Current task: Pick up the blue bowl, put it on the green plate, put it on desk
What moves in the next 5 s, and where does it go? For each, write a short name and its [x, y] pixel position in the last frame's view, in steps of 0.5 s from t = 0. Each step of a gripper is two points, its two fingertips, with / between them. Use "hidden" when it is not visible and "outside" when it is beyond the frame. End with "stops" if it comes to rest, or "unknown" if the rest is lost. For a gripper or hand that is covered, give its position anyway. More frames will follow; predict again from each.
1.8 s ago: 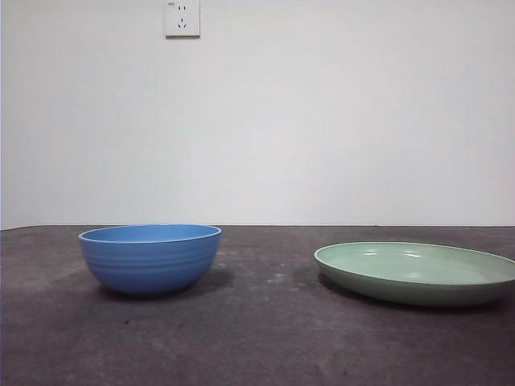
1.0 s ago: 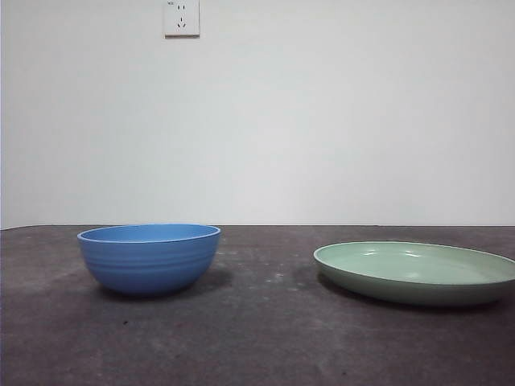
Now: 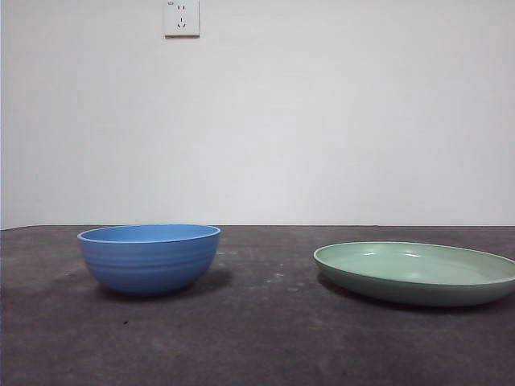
blue bowl: [150, 260] [150, 260] [150, 260] [150, 260] [150, 260] [150, 260] [150, 260] [148, 259] [177, 210] [279, 178] [390, 195]
left gripper: outside outside outside outside [3, 67]/[35, 21] [27, 130]/[86, 94] [62, 212]/[122, 199] [80, 245]/[113, 242] [119, 194]/[130, 194] [218, 169]/[227, 166] [327, 190]/[335, 187]

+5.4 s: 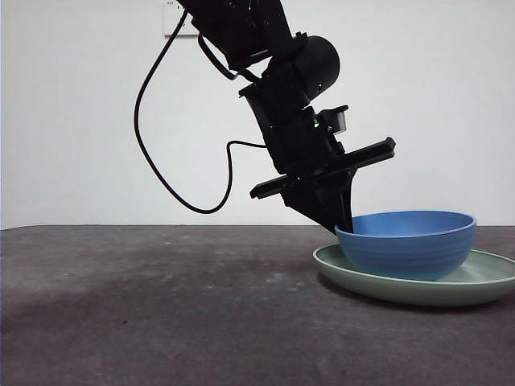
left gripper: [341, 237]/[350, 235] [333, 239]/[363, 229] [277, 76]/[306, 61] [165, 17]/[188, 0] [102, 31]/[122, 1] [97, 51]/[116, 4] stops
right gripper: outside outside outside outside outside outside outside [504, 197]/[513, 212] [487, 253]/[513, 268] [494, 271]/[513, 281] [494, 268]/[505, 272]

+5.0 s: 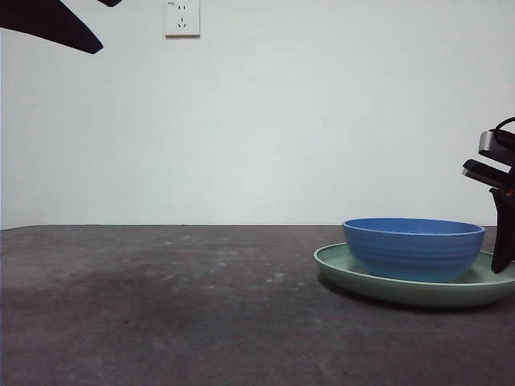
blue bowl: [414, 252] [397, 195] [340, 167] [270, 170] [237, 217] [229, 248] [228, 255] stops
green plate: [417, 275] [404, 218] [344, 191] [270, 193] [238, 242] [229, 273] [229, 279] stops
right gripper: [495, 271]/[506, 274] [477, 209]/[488, 211] [419, 183]/[430, 185] [350, 188]/[360, 190] [321, 234]/[331, 235] [316, 264]/[327, 264] [312, 255]/[334, 267] [330, 193]/[356, 206] [374, 97]/[401, 115] [406, 54]/[432, 81] [403, 45]/[428, 74]

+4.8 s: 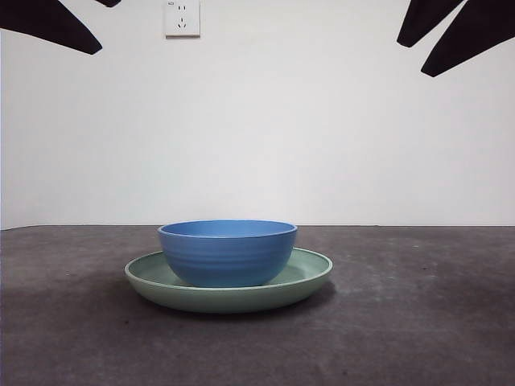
left gripper: [97, 51]/[116, 4] [98, 50]/[116, 5] [103, 36]/[111, 19] [104, 32]/[109, 23] [101, 14]/[106, 10] outside outside outside outside outside outside
right gripper: [402, 44]/[427, 74] [404, 46]/[428, 75] [410, 54]/[422, 66] stops

